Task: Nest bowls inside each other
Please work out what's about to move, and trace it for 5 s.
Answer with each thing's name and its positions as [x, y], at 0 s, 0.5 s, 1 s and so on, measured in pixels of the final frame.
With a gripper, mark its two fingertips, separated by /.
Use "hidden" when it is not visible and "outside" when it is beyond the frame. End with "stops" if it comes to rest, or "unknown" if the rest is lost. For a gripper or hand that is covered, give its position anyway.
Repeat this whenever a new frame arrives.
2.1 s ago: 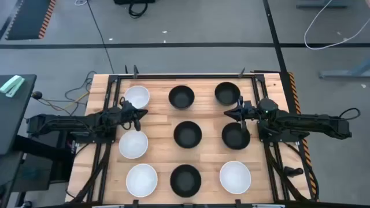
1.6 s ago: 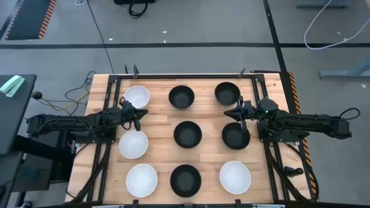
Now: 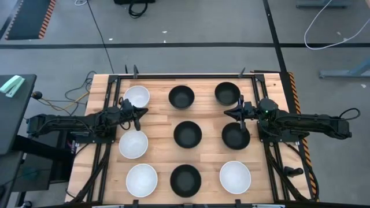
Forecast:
black bowl: [227, 94] [227, 94] [227, 94] [227, 94] [227, 94] [227, 94] [227, 94] [227, 94] [229, 92] [232, 92] [230, 86]
robot's left gripper: [148, 109]/[149, 110] [148, 109]/[149, 110] [149, 109]/[150, 110] [148, 103]/[148, 104] [146, 90]/[147, 91] [157, 91]/[158, 94] [156, 94]/[157, 96] [154, 94]/[155, 96] [154, 92]/[156, 94] [154, 87]/[156, 89] [153, 87]/[155, 88]
robot's right gripper: [224, 112]/[224, 111] [224, 106]/[224, 106] [227, 96]/[227, 96] [230, 90]/[231, 89] [233, 89]/[234, 88] [224, 97]/[224, 96] [223, 102]/[225, 98] [228, 103]/[231, 100] [228, 107]/[230, 104] [228, 107]/[230, 105] [226, 99]/[226, 99]

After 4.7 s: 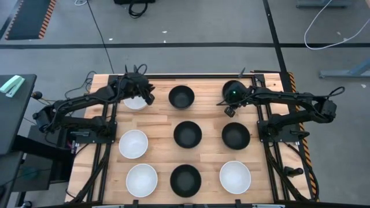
black bowl: [234, 91] [228, 82] [205, 83] [196, 83] [187, 85] [182, 95] [189, 95] [192, 94] stops
black bowl: [182, 97] [182, 97] [182, 97] [182, 97] [182, 97] [182, 97] [189, 96] [192, 96] stops
robot's left gripper: [154, 85]/[156, 87] [151, 89]/[152, 91] [144, 88]/[146, 90] [137, 83]/[139, 84] [138, 83]/[140, 84] [139, 85]/[140, 86] stops
robot's right gripper: [227, 103]/[227, 103] [221, 93]/[222, 92] [200, 94]/[200, 94] [196, 100]/[196, 99] [186, 99]/[186, 99] [184, 106]/[184, 106] [191, 106]/[191, 106] [191, 108]/[192, 105] [196, 103]/[197, 99] [214, 120]/[216, 115] [221, 132]/[223, 128]

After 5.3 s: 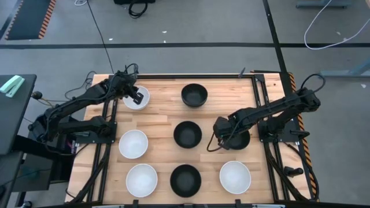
black bowl: [236, 136] [236, 136] [237, 135] [241, 132] [242, 131] [243, 130] [243, 128] [237, 119] [225, 98] [211, 78] [199, 83]
robot's right gripper: [225, 136]/[227, 132] [225, 147]/[227, 143] [226, 149]/[228, 145] [229, 145]/[231, 141] [230, 143]/[232, 139] [232, 139]/[234, 135] [235, 142]/[237, 138] [232, 132]/[232, 131] [217, 106]/[217, 106] [205, 87]/[205, 87] [197, 95]/[197, 95]

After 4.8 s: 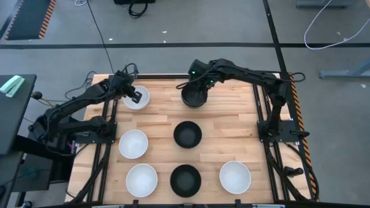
black bowl: [201, 80] [197, 87] stops
robot's left gripper: [134, 86]/[135, 87] [130, 84]/[131, 85] [133, 88]/[134, 88] [134, 88]/[135, 89] [134, 89]/[135, 89] [141, 96]/[143, 97] [143, 99]/[145, 101] [142, 103]/[144, 106] [139, 107]/[141, 109] [143, 100]/[145, 102] [141, 101]/[144, 103]
robot's right gripper: [199, 89]/[199, 89] [196, 100]/[196, 100] [197, 106]/[197, 106] [196, 103]/[196, 103] [195, 100]/[195, 99] [196, 103]/[197, 99] [198, 97]/[198, 93] stops

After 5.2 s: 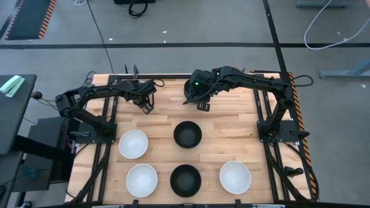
black bowl: [197, 90] [197, 90] [197, 90] [197, 90] [197, 90] [197, 90] [197, 90] [197, 90] [196, 91] [191, 95] [185, 100]
black bowl: [197, 92] [197, 92] [197, 92] [197, 92] [197, 92] [197, 92] [197, 92] [197, 92] [196, 93] [191, 97] [185, 102]
black bowl: [197, 89] [197, 89] [197, 89] [197, 89] [197, 89] [197, 89] [197, 89] [197, 89] [196, 90] [191, 94] [185, 99]
white bowl: [138, 92] [136, 91] [135, 89] [140, 81] [158, 71] [172, 73] [175, 75] [176, 80] [177, 84] [177, 85] [176, 88]
white bowl: [235, 177] [235, 177] [235, 177] [235, 177] [235, 177] [235, 177] [235, 177] [235, 177] [234, 180] [229, 191] [225, 198]
robot's left gripper: [142, 100]/[144, 103] [141, 98]/[144, 101] [143, 100]/[143, 100] [150, 92]/[150, 92] [166, 82]/[166, 83] [179, 84]/[180, 84] [183, 89]/[183, 89] [183, 96]/[183, 97] [180, 99]/[180, 99] stops
robot's right gripper: [199, 97]/[200, 93] [200, 98]/[200, 93] [203, 100]/[204, 96] [215, 114]/[216, 109] [226, 116]/[228, 113] [225, 111]/[227, 108] [221, 105]/[221, 104] [216, 86]/[216, 86] [205, 78]/[205, 78] [197, 89]/[197, 89] [197, 89]/[197, 89]

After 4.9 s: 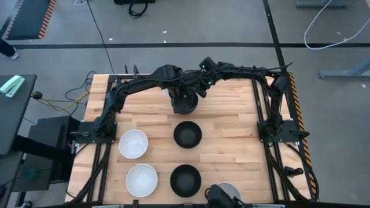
white bowl: [175, 87] [178, 91] [181, 94] [182, 93] [183, 92] stops
robot's left gripper: [180, 98]/[180, 99] [183, 103]/[183, 104] [184, 109]/[184, 109] [185, 103]/[185, 103] [186, 103]/[186, 104] [184, 95]/[184, 99] [185, 100]/[185, 104] [184, 94]/[185, 98] [181, 96]/[182, 100] stops
robot's right gripper: [195, 91]/[195, 91] [209, 83]/[209, 83] [218, 90]/[218, 90] [225, 103]/[225, 103] [224, 108]/[224, 108] [223, 112]/[223, 111] [225, 116]/[226, 115] [228, 132]/[229, 130] [239, 157]/[239, 155] [242, 177]/[242, 174] [242, 187]/[242, 185]

